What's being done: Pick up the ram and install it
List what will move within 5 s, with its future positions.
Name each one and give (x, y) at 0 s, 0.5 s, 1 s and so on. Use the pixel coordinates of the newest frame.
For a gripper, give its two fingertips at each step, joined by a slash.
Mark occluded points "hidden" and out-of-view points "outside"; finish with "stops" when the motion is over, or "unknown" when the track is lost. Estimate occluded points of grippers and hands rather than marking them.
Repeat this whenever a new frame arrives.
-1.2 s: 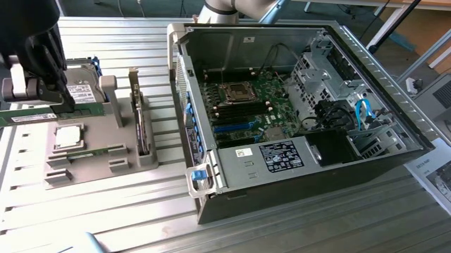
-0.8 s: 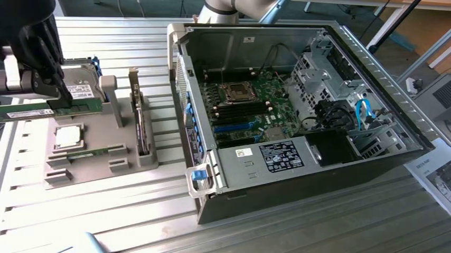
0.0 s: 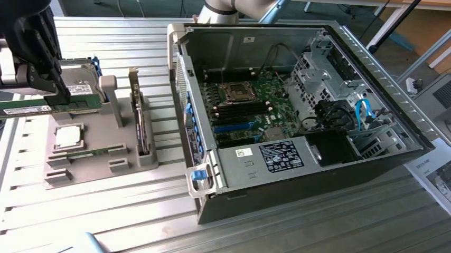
green RAM stick: (39, 106) (46, 106) (53, 105) (60, 104) (68, 104) (79, 103) (89, 103) (97, 102) (106, 102) (114, 101) (125, 101)
black robot gripper: (58, 103)/(58, 99) (66, 103)/(66, 99) (73, 102)/(73, 98) (80, 102)/(80, 97) (88, 101)/(88, 97) (98, 100)/(98, 96) (108, 100)/(108, 96) (116, 99)/(116, 95) (124, 98)/(124, 94) (132, 98)/(132, 94) (143, 97)/(143, 93)

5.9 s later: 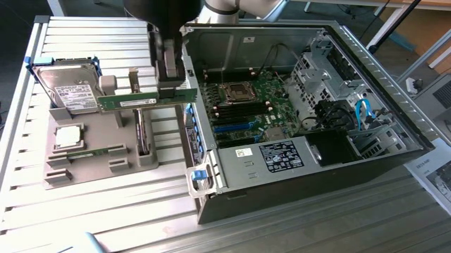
green RAM stick: (148, 100) (161, 99) (172, 98) (183, 98) (193, 98) (203, 97) (214, 97) (225, 96) (235, 96) (245, 96) (252, 95)
black robot gripper: (166, 96)/(166, 92) (179, 96)/(179, 92) (191, 95)/(191, 91) (201, 95)/(201, 91) (211, 95)/(211, 91) (220, 94)/(220, 90) (231, 94)/(231, 90) (242, 94)/(242, 89) (252, 93)/(252, 89) (261, 93)/(261, 89) (269, 93)/(269, 88)

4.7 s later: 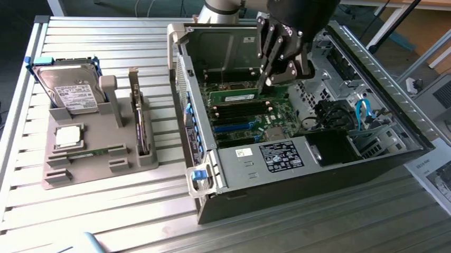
green RAM stick: (249, 96) (255, 95) (262, 95) (271, 94) (279, 94) (286, 94) (289, 93) (288, 92) (287, 91) (287, 90) (286, 87)
black robot gripper: (265, 93)/(265, 89) (272, 92)/(272, 88) (279, 92)/(279, 88) (287, 92)/(287, 88) (295, 92)/(295, 88) (302, 92)/(302, 87) (305, 91)/(305, 86) (304, 89)/(304, 85) (304, 88)/(304, 84) (303, 87)/(303, 83) (301, 84)/(301, 80)

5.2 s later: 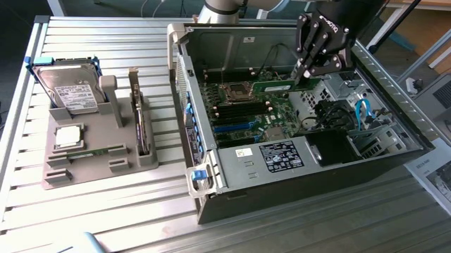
green RAM stick: (285, 86) (284, 82) (282, 77) (279, 74) (277, 73) (275, 72) (273, 72) (270, 71) stops
black robot gripper: (300, 83)/(300, 79) (298, 79)/(298, 75) (297, 75)/(297, 71) (294, 72)/(294, 68) (292, 71)/(292, 66) (289, 70)/(289, 66) (287, 70)/(287, 65) (285, 69)/(285, 65) (283, 69)/(283, 65) stops

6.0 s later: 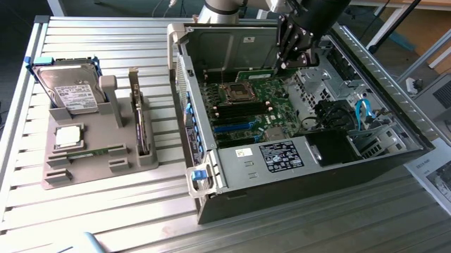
green RAM stick: (266, 74) (265, 78) (264, 81) (262, 84) (261, 86) (259, 89) (258, 93) (255, 96) (253, 99) stops
black robot gripper: (280, 73)/(280, 69) (278, 76)/(278, 72) (276, 79)/(276, 75) (275, 82)/(275, 78) (273, 85)/(273, 81) (271, 87)/(271, 84) (270, 91)/(270, 88) (267, 95)/(267, 91) (265, 98)/(265, 94) stops

